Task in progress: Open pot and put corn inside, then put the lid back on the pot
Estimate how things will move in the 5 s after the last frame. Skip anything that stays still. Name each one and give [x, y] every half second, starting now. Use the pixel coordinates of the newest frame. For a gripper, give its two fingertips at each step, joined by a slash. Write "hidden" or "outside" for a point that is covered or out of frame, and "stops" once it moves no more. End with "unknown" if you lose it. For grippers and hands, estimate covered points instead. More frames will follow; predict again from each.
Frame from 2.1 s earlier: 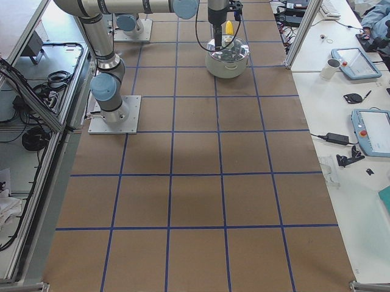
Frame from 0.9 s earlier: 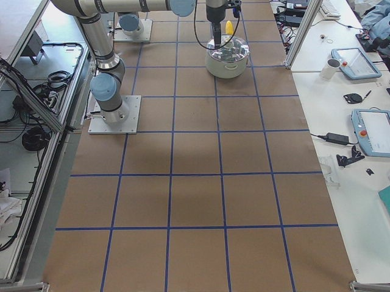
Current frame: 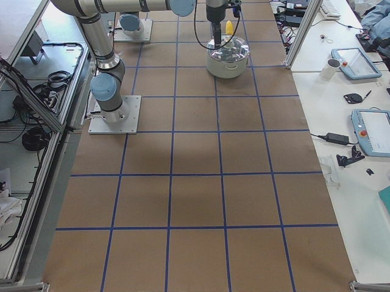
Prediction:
glass pot lid: [228, 48] [228, 48] [228, 48] [228, 48] [228, 48] [228, 48] [228, 47] [228, 43] [227, 40] [220, 42] [212, 45]
robot's left gripper: [229, 2]/[217, 6] [232, 12]/[220, 14] [234, 19]/[222, 22] [234, 25]/[222, 27] [233, 28]/[222, 30] [231, 28]/[223, 29] [229, 19]/[223, 20] [225, 10]/[220, 11] [225, 8]/[220, 9] [226, 10]/[221, 11] [230, 16]/[225, 18]
robot's right gripper: [216, 37]/[218, 49] [215, 39]/[217, 51] [222, 42]/[224, 54] [233, 37]/[234, 48] [230, 32]/[229, 43] [229, 35]/[229, 45] [229, 38]/[229, 47] [229, 41]/[229, 47] [230, 34]/[230, 40] [216, 27]/[216, 33] [210, 36]/[210, 42]

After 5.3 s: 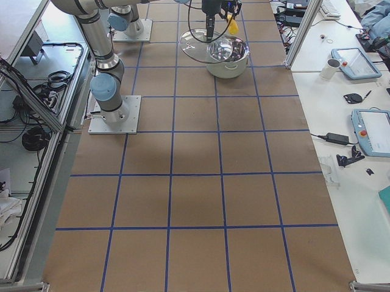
glass pot lid: [207, 46] [207, 46] [207, 46] [207, 46] [208, 46] [219, 43] [227, 40] [229, 40] [228, 43] [227, 45] [227, 46]
yellow corn cob: [232, 25] [232, 39] [231, 49] [229, 55] stops
robot's left gripper: [234, 24]/[228, 25] [234, 40]/[229, 42] [234, 45]/[228, 46] [236, 42]/[226, 45] [237, 29]/[223, 34] [232, 1]/[219, 7] outside outside outside outside outside
robot's right gripper: [209, 36]/[209, 43] [210, 36]/[210, 43] [210, 37]/[210, 43] [210, 37]/[210, 43] [211, 37]/[211, 43] [223, 35]/[224, 41] [227, 30]/[228, 36] [230, 33]/[231, 39] [230, 37]/[230, 42] [229, 38]/[229, 44] [228, 39]/[228, 45]

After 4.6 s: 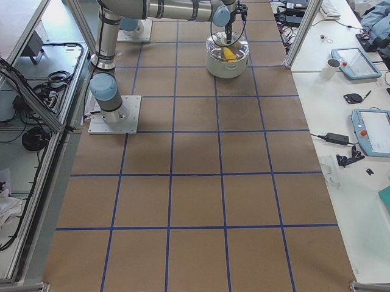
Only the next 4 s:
robot's right gripper: [229, 38]/[229, 44] [228, 40]/[228, 45] [228, 40]/[228, 46] [228, 41]/[229, 47] [229, 42]/[230, 47] [230, 42]/[230, 47] [230, 38]/[232, 48] [227, 34]/[227, 45] [209, 33]/[209, 44]

